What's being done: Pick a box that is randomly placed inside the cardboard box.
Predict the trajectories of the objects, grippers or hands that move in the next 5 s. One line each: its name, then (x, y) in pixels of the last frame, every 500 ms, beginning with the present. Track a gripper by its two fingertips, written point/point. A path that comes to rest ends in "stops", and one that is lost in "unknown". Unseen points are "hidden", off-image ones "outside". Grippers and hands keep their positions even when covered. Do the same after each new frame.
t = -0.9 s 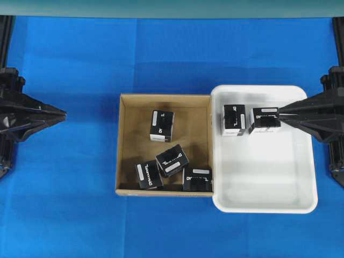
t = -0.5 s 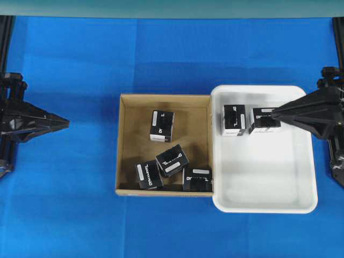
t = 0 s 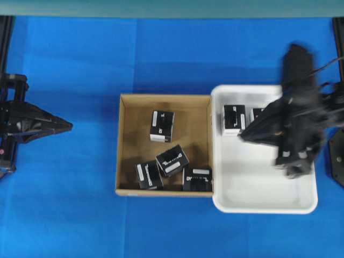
robot's right gripper: (246, 138)/(246, 138) (206, 158)/(206, 158) (191, 172)/(191, 157) (175, 171)/(170, 133) (160, 142)/(161, 107) (155, 143)/(158, 110) (152, 141)/(155, 108) (158, 141)/(158, 108) (159, 139)/(158, 106) (160, 139)/(159, 105) (157, 134)/(160, 100)

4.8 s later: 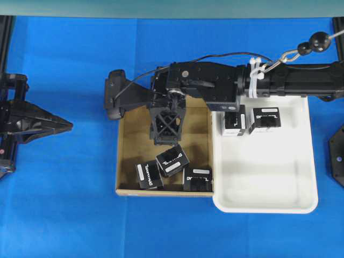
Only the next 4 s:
small black box with white label: (162, 126) (161, 127) (160, 127) (175, 132) (202, 142) (229, 151) (238, 155) (235, 157) (235, 157)
robot's right gripper: (158, 137)/(157, 103) (157, 136)/(163, 103) (158, 140)/(164, 109) (155, 136)/(162, 115) (190, 134)/(196, 108) (237, 163)/(237, 137) (237, 171)/(236, 145) (232, 173)/(232, 137) (251, 162)/(250, 122)

